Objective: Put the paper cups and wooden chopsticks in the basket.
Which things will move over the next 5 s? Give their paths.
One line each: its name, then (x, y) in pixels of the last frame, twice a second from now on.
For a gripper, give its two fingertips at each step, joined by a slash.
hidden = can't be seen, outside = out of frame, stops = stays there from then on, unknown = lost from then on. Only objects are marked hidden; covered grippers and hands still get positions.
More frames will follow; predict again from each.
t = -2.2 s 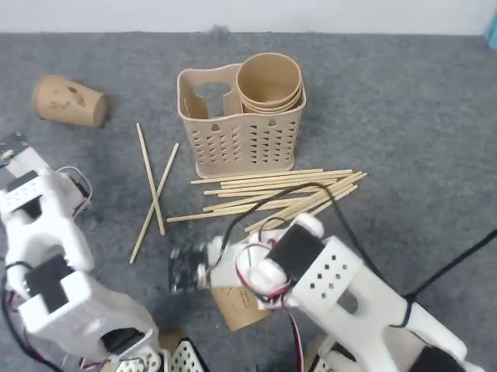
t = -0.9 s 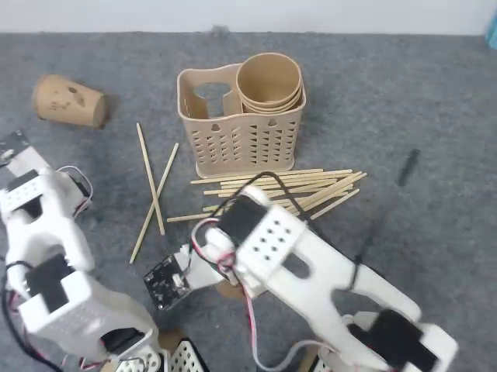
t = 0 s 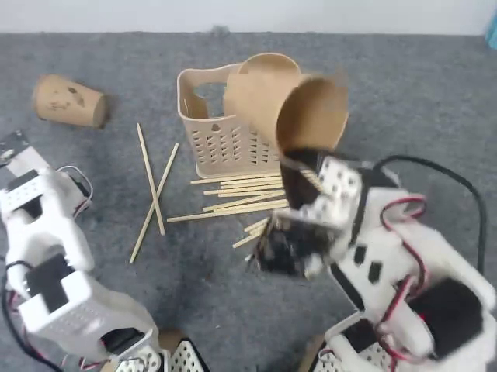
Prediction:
brown paper cup: (284, 112) (296, 55) (291, 53) (296, 57) (289, 62) (281, 69) (274, 77) (269, 84) stops
left gripper: (68, 211)/(75, 207) (69, 210)/(75, 206) (69, 209)/(75, 205) (69, 209)/(75, 205) (70, 209)/(76, 205) (70, 209)/(76, 205) (70, 209)/(77, 205) (71, 208)/(77, 205) (79, 213)/(85, 209) (84, 217)/(91, 213) (68, 196)/(74, 192)
right gripper: (286, 150)/(294, 146) (289, 83)/(296, 79) (285, 73)/(292, 69) (290, 76)/(297, 72) (285, 78)/(292, 73) (297, 95)/(307, 88) (316, 116)/(329, 106) (338, 144)/(352, 133) (348, 202)/(357, 197) (344, 243)/(352, 240) (348, 255)/(356, 253)

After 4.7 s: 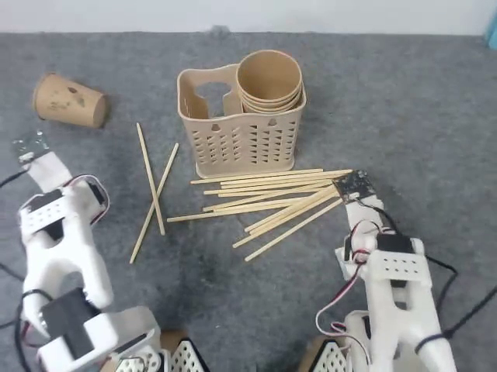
brown paper cup: (69, 102) (69, 102) (69, 102) (69, 102) (72, 102) (99, 105) (101, 107) (101, 107) (100, 112) (96, 129) (92, 131)
left gripper: (85, 217)/(91, 213) (57, 182)/(63, 178) (28, 129)/(39, 120) (24, 107)/(35, 91) (41, 111)/(47, 86) (64, 136)/(74, 126) (51, 134)/(60, 126) (35, 116)/(44, 108) (93, 107)/(104, 102) (63, 123)/(75, 119) (7, 131)/(19, 123)

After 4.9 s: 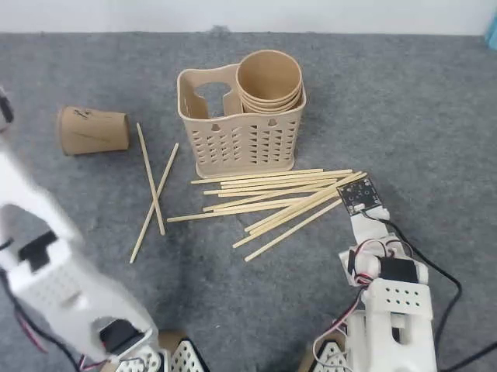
brown paper cup: (92, 131) (92, 131) (102, 129) (122, 120) (145, 107) (151, 105) (150, 105) (150, 105) (144, 113) (125, 83) (104, 43)
left gripper: (2, 129)/(13, 122) (29, 136)/(42, 127) (54, 138)/(68, 128) (82, 119)/(98, 109) (129, 104)/(144, 97) (136, 97)/(153, 90) (124, 86)/(146, 77) (113, 101)/(137, 93) (120, 109)/(130, 104) (106, 87)/(113, 83) (86, 59)/(93, 54)

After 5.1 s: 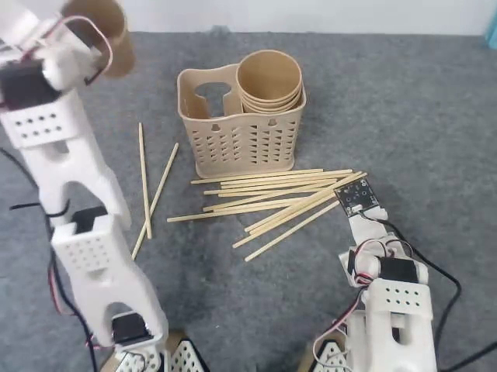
brown paper cup: (99, 35) (174, 39) (249, 44) (261, 46) (257, 48) (269, 77) stops
left gripper: (82, 53)/(89, 48) (149, 61)/(157, 55) (216, 68)/(225, 62) (228, 66)/(237, 60) (227, 61)/(235, 57) (219, 68)/(248, 60) (128, 107)/(150, 98) (95, 169)/(108, 162) (90, 204)/(99, 199) (79, 210)/(86, 206) (73, 209)/(80, 205)
right gripper: (349, 258)/(357, 255) (349, 258)/(357, 255) (349, 258)/(357, 255) (349, 258)/(357, 255) (349, 258)/(357, 255) (349, 258)/(357, 255) (349, 258)/(357, 255) (349, 258)/(357, 255) (331, 265)/(337, 257) (300, 275)/(303, 260) (280, 269)/(282, 255)

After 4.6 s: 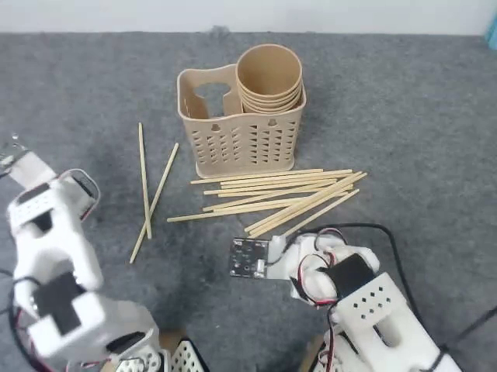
wooden chopstick: (302, 225) (302, 225) (302, 225) (297, 222) (248, 169) (231, 87) (237, 71) (242, 56) (219, 88) (219, 112) (231, 118)
right gripper: (294, 277)/(296, 261) (277, 267)/(279, 253) (261, 256)/(262, 245) (259, 248)/(259, 243) (226, 160)/(233, 153) (221, 81)/(233, 77) (235, 56)/(246, 55) (249, 31)/(259, 32) (220, 62)/(230, 60) (200, 81)/(219, 72) (259, 118)/(285, 108)

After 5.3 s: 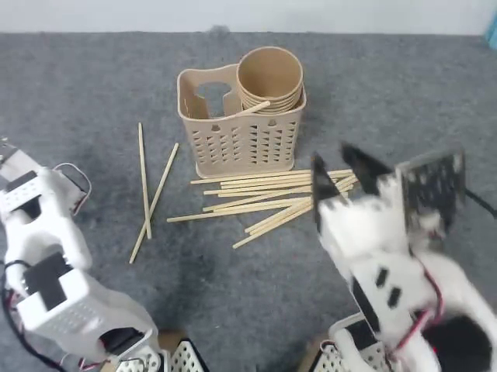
left gripper: (68, 207)/(75, 203) (86, 200)/(93, 196) (120, 153)/(134, 148) (135, 146)/(151, 142) (135, 137)/(149, 134) (132, 132)/(144, 129) (131, 134)/(142, 132) (131, 136)/(142, 134) (133, 137)/(142, 135) (135, 140)/(141, 138) (124, 132)/(130, 130)
right gripper: (316, 154)/(343, 146) (349, 213)/(354, 213) (349, 228)/(355, 228) stops

